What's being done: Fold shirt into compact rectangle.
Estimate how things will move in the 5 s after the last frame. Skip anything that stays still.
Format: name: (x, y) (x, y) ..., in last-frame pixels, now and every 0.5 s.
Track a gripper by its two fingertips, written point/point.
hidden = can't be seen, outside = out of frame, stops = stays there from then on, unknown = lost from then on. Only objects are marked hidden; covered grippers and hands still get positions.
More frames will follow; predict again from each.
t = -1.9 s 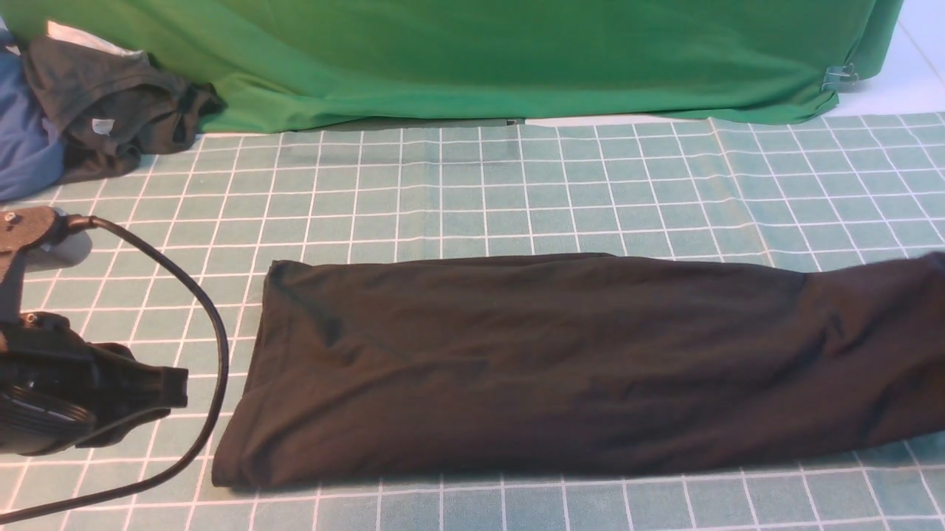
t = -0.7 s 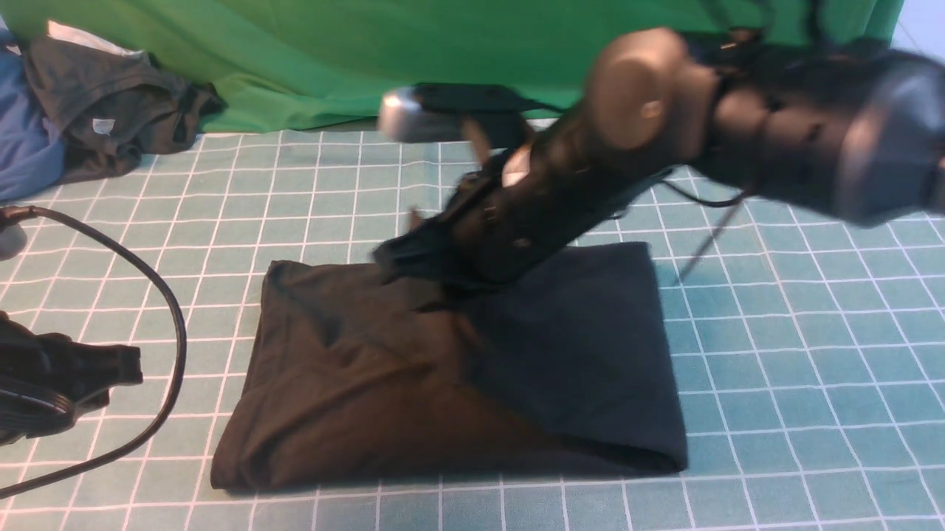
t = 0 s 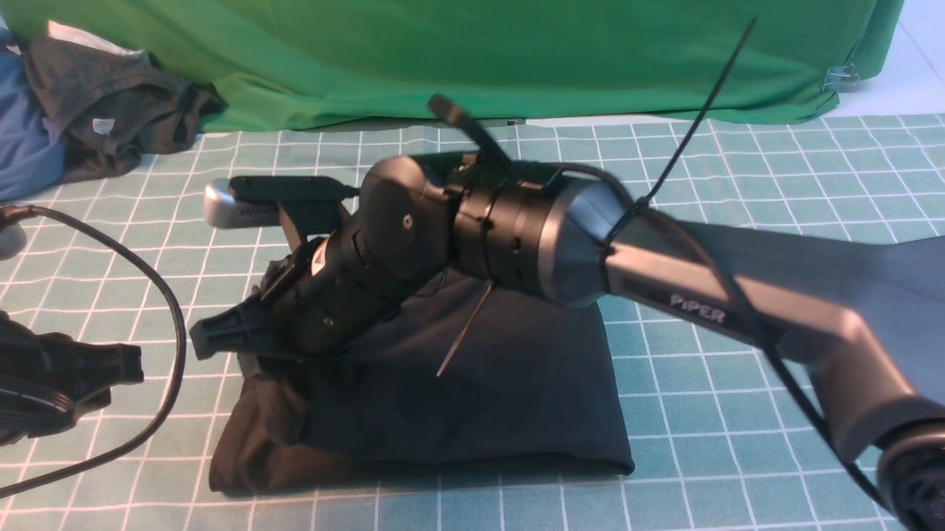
robot's left gripper: (92, 391)/(93, 391) (96, 394)/(97, 394) (248, 401)/(249, 401) (266, 433)/(267, 433) (249, 460)/(250, 460) (206, 333)/(207, 332) (152, 355)/(153, 355) (29, 432)/(30, 433) outside outside/(0, 201) (8, 200)/(9, 200)
robot's right gripper: (229, 368)/(248, 366) (296, 325)/(332, 307) (585, 285)/(587, 284) (548, 435)/(550, 434) (582, 466)/(583, 465) (659, 323)/(661, 322) (690, 269)/(711, 263) outside outside outside outside

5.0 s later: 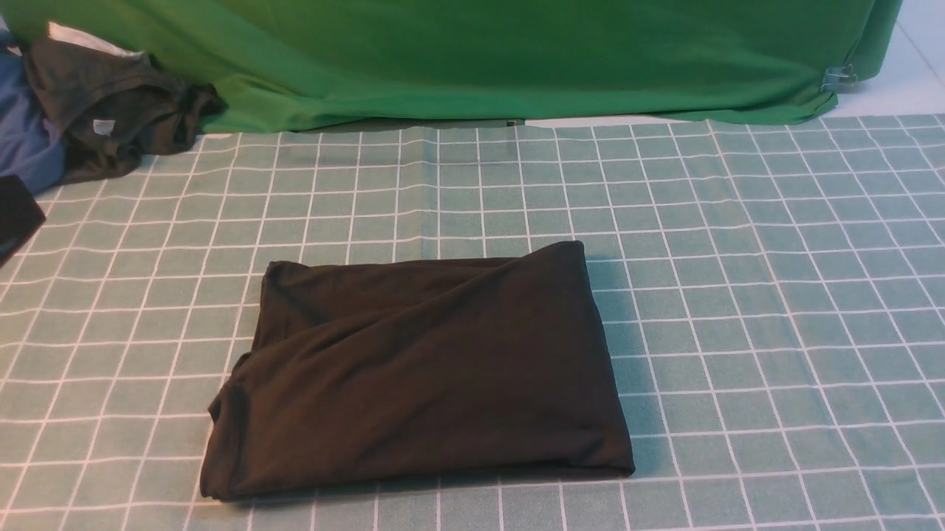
robot's left gripper: (8, 200)/(9, 200) outside outside (44, 442)/(46, 442) (53, 453)/(55, 453) stops

